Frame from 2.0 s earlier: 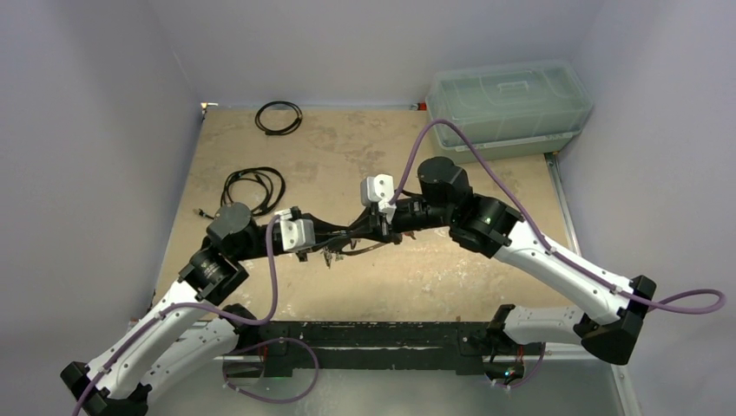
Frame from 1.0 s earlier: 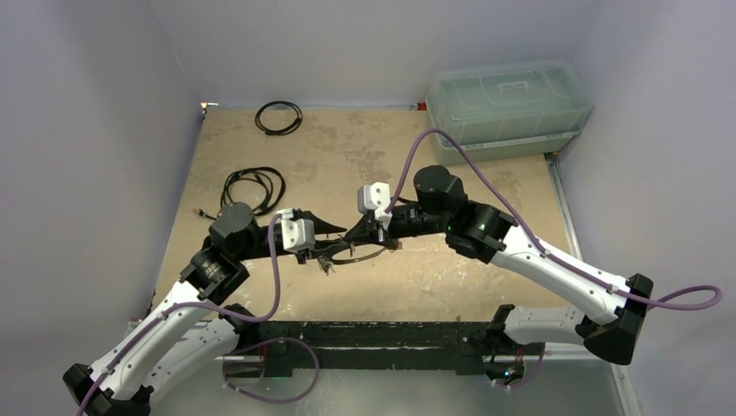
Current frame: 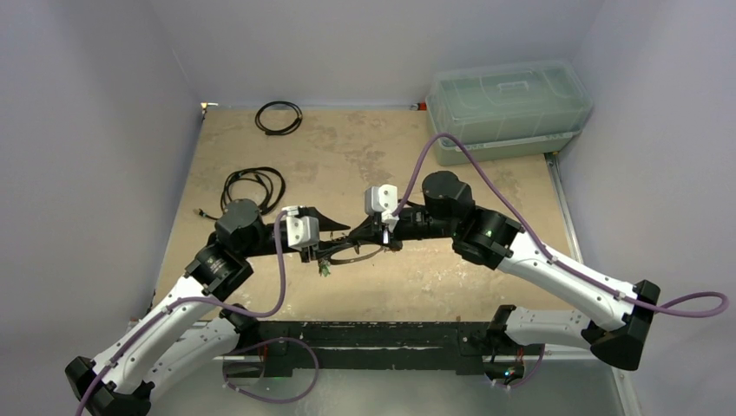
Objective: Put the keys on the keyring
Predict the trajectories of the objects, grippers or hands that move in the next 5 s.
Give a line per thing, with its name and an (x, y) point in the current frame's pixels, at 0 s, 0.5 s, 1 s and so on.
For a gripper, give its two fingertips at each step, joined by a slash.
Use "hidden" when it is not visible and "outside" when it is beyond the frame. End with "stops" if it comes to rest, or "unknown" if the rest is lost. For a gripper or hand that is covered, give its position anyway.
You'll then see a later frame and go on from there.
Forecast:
green-tagged key: (324, 268) (324, 262) (324, 256) stops
robot's left gripper: (351, 229)/(353, 242) (353, 233)/(353, 236) stops
robot's right gripper: (350, 234)/(350, 234) (351, 234)/(351, 233) (354, 240)/(355, 219) (351, 237)/(352, 222) (353, 237)/(355, 217) (348, 229)/(351, 207) (347, 227)/(352, 206) (349, 225)/(356, 205) (357, 227)/(363, 208) (353, 243)/(355, 226) (347, 241)/(348, 228)

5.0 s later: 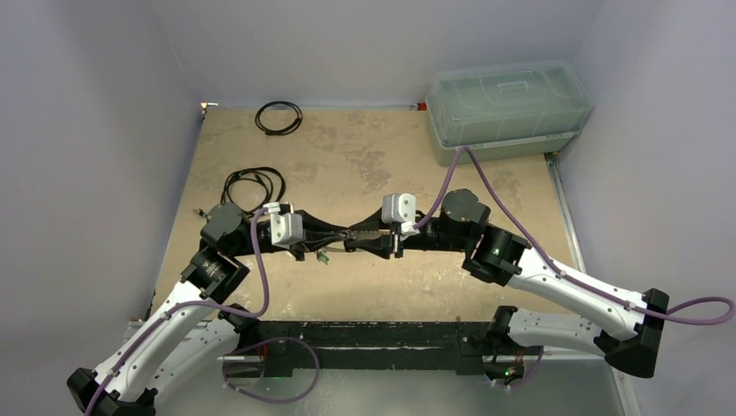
large metal keyring: (353, 241) (352, 241) (347, 241) (339, 236) (356, 217) (354, 210) (355, 206) (356, 205) (353, 202) (349, 197) (346, 195)
green-tagged key: (322, 256) (323, 256) (319, 256) (324, 264) (351, 241) (341, 231) (334, 225) (331, 226) (333, 232) (332, 232) (327, 229)
red-tagged key: (394, 252) (393, 251) (386, 249) (381, 237) (391, 219) (389, 216) (388, 214) (388, 214) hidden hidden hidden
black-headed key: (348, 244) (348, 244) (346, 245) (351, 230) (350, 210) (353, 204) (353, 201) (352, 200) hidden hidden hidden
robot's left gripper: (349, 230)/(349, 233) (349, 231)/(349, 234) (346, 222)/(348, 234) (337, 210)/(343, 235) (332, 195)/(342, 223) (342, 181)/(356, 206) (352, 184)/(365, 203) (360, 192)/(362, 194) (354, 192)/(356, 195) (347, 190)/(349, 192) (340, 183)/(342, 185)
robot's right gripper: (347, 242)/(348, 228) (343, 234)/(343, 233) (341, 233)/(341, 232) (343, 211)/(343, 211) (358, 191)/(358, 191) (359, 185)/(359, 185) (358, 186)/(358, 186) (358, 185)/(358, 184) (348, 188)/(357, 180) (348, 188)/(355, 181) (340, 190)/(347, 184)

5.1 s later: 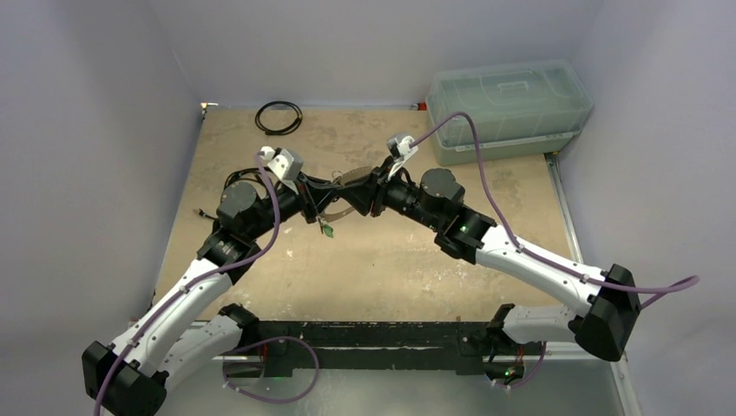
large metal keyring: (346, 194) (347, 199) (356, 203) (365, 206) (386, 225) (392, 229) (394, 230) (393, 230) (392, 228) (389, 226) (387, 221)
green-tagged key: (327, 229) (326, 231) (332, 233) (341, 230) (363, 249) (371, 256) (371, 255) (373, 253) (372, 253) (368, 251) (366, 247)
black-headed key: hidden (337, 200) (346, 203) (355, 204) (377, 222) (385, 226) (387, 227) (387, 227) (386, 226) (385, 225) hidden
robot's left gripper: (340, 184)/(342, 185) (341, 188)/(343, 190) (350, 191)/(351, 192) (360, 192)/(362, 193) (383, 211)/(385, 212) (391, 214)/(393, 215) stops
robot's right gripper: (338, 190)/(345, 184) (343, 182)/(353, 175) (361, 195)/(386, 181) (374, 201)/(401, 191) (385, 203)/(407, 198) (387, 207)/(401, 205) (388, 206)/(398, 205) (389, 206)/(394, 205) stops

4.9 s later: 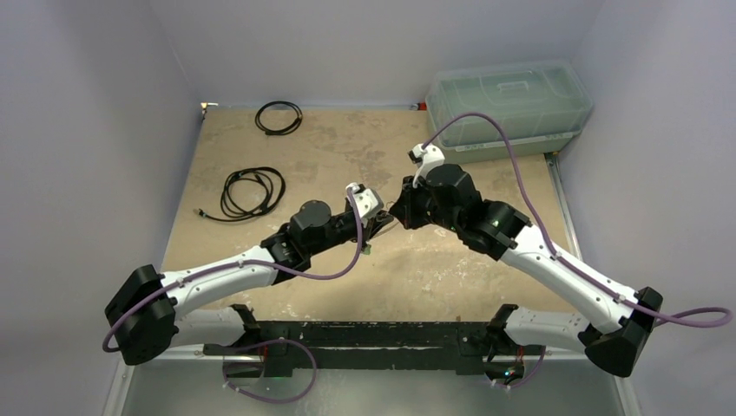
robot's right gripper: (391, 208)/(391, 208) (392, 213)/(392, 213) (390, 213)/(393, 212) (400, 193)/(420, 186) (393, 204)/(405, 201) (394, 202)/(400, 200) (398, 203)/(399, 203) (397, 212)/(397, 212) (398, 219)/(398, 219) stops

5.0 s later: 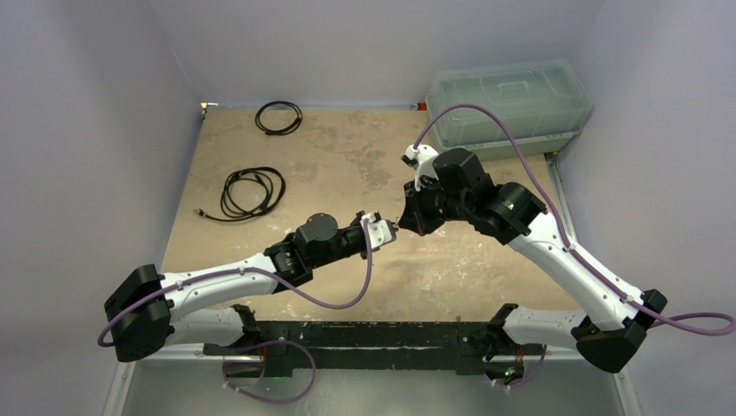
red-tagged key: (422, 232) hidden hidden (439, 231) (440, 234) (441, 232) (442, 227) hidden hidden hidden hidden
robot's left gripper: (396, 224)/(397, 227) (398, 224)/(400, 227) (408, 220)/(410, 223) (407, 225)/(409, 227) (407, 224)/(409, 226) (410, 225)/(411, 228) (411, 218)/(412, 220) (408, 216)/(410, 219) (402, 222)/(403, 225) (406, 222)/(407, 225) (409, 218)/(410, 220)
robot's right gripper: (400, 222)/(400, 222) (396, 210)/(417, 198) (397, 210)/(411, 199) (397, 211)/(408, 202) (400, 214)/(408, 207) (405, 210)/(405, 210) (407, 209)/(407, 209) (408, 211)/(408, 210) (406, 214)/(408, 213) (402, 205)/(419, 194) (404, 209)/(414, 200)

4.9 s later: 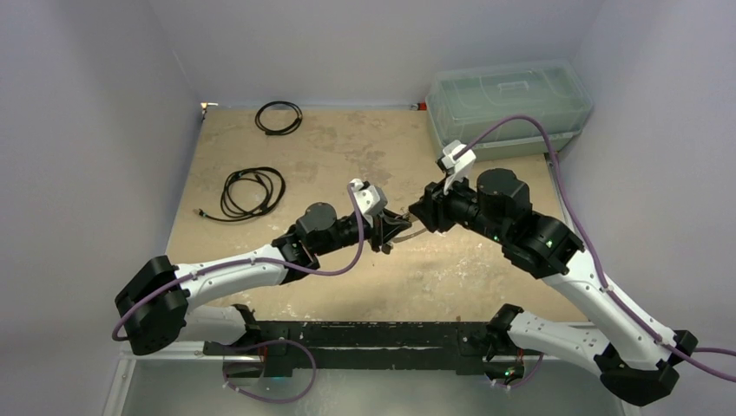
large metal keyring: (409, 222) (413, 223) (413, 224) (412, 222) (411, 217) (411, 216) (411, 214) (409, 209) (411, 221) (412, 247) (402, 248)
green-tagged key: (386, 247) (387, 249) (387, 249) (385, 247) (382, 243) (381, 244) (383, 243) (378, 237) (375, 245) (374, 263) (367, 262)
red-tagged key: hidden (451, 229) hidden hidden hidden (443, 220) (443, 218) hidden (446, 238) (452, 272) (442, 268)
robot's left gripper: (409, 220)/(411, 222) (410, 218)/(411, 220) (411, 220)/(412, 222) (410, 219)/(411, 221) (406, 214)/(407, 217) (406, 216)/(407, 218) (409, 214)/(410, 217) (402, 209)/(403, 211) (400, 217)/(401, 219) (398, 244)/(398, 247) (396, 247)/(395, 251)
robot's right gripper: (410, 205)/(420, 197) (400, 211)/(409, 201) (401, 207)/(405, 203) (403, 206)/(404, 206) (405, 208)/(405, 208) (402, 207)/(402, 206) (401, 202)/(405, 199) (412, 200)/(435, 183) (398, 223)/(423, 191) (404, 251)/(416, 216) (398, 253)/(402, 238)

